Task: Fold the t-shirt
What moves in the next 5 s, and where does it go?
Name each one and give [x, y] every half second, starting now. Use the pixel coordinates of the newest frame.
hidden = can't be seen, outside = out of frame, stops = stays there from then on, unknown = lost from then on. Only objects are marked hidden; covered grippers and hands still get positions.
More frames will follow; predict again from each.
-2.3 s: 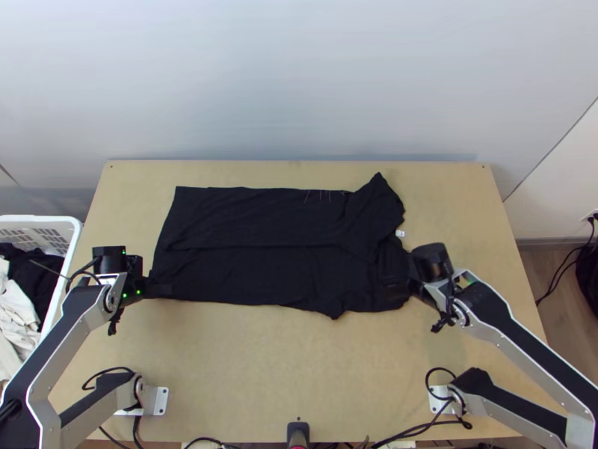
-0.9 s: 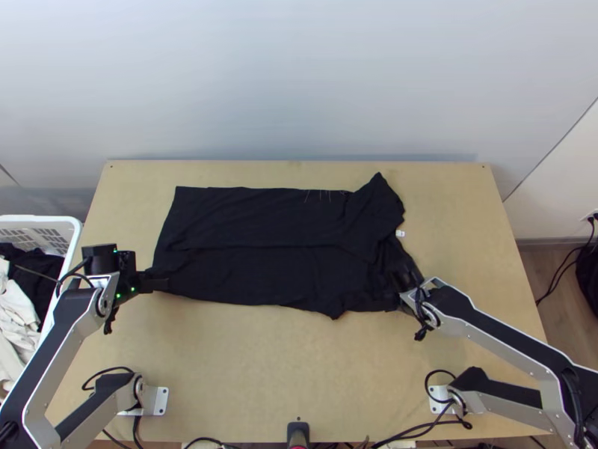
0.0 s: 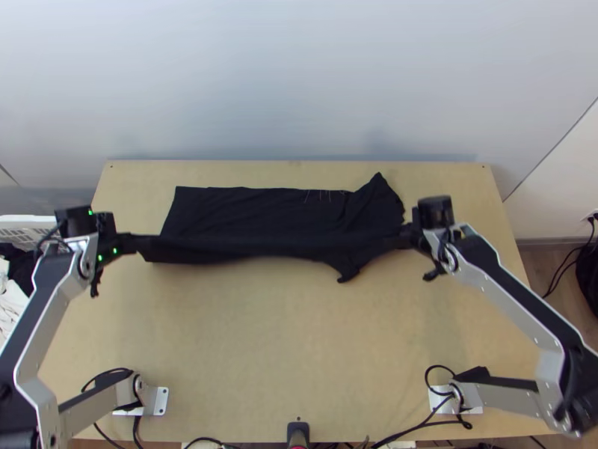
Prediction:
black t-shirt: [284, 226] [281, 215] [284, 210] [286, 209] [288, 209] [288, 209] [288, 209] [288, 209] [289, 209] [294, 208] [303, 205]
robot's left gripper: [129, 239] [133, 196] [152, 172] [160, 171] [160, 181] [159, 204] [167, 215] [172, 215] [180, 216] [181, 205] [181, 179]
robot's right gripper: [408, 233] [402, 202] [401, 194] [406, 188] [407, 185] [399, 182] [388, 184] [383, 184] [379, 187] [374, 196] [366, 207]

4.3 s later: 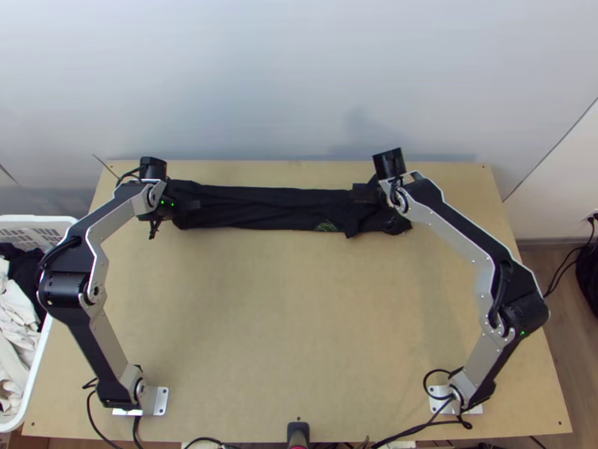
black t-shirt: [290, 209] [299, 206] [309, 204] [319, 201] [332, 203] [343, 204] [348, 207] [349, 209] stops
robot's left gripper: [182, 212] [181, 194] [196, 159] [243, 155] [300, 167] [347, 189] [373, 201] [377, 214] [365, 183] [329, 175] [304, 182]
robot's right gripper: [376, 192] [368, 201] [365, 213] [377, 194] [413, 173] [441, 179] [448, 188] [445, 193] [433, 197] [401, 195] [367, 207]

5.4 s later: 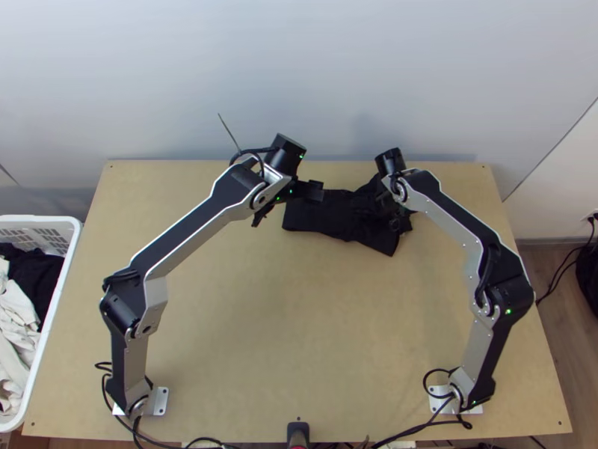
black t-shirt: [351, 212] [351, 209] [352, 206] [352, 206] [352, 206] [352, 206] [354, 207] [377, 204] [414, 197] [442, 201] [471, 205]
robot's left gripper: [302, 188] [297, 192] [295, 190] [293, 189] [286, 186] [257, 193] [227, 199] [212, 199] [207, 198] [202, 198] [191, 200]
robot's right gripper: [372, 213] [381, 195] [391, 177] [397, 185] [382, 169] [349, 193] [356, 209] [373, 213] [418, 205] [463, 204] [486, 199]

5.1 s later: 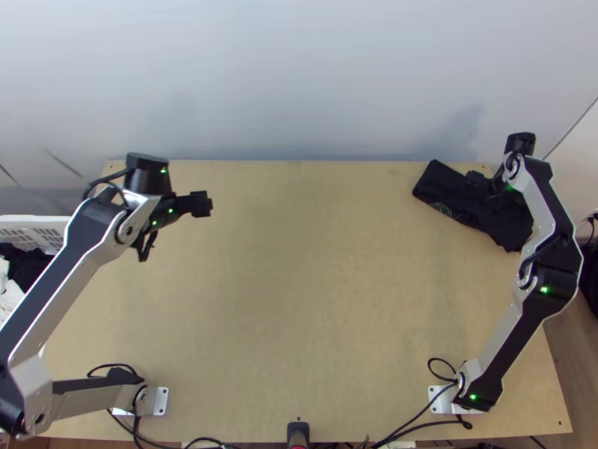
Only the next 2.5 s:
robot's left gripper: [186, 201] [156, 212] [132, 240] [122, 280] [129, 278] [129, 280]
robot's right gripper: [487, 194] [473, 174] [442, 209] [438, 253] [445, 273] [459, 275]

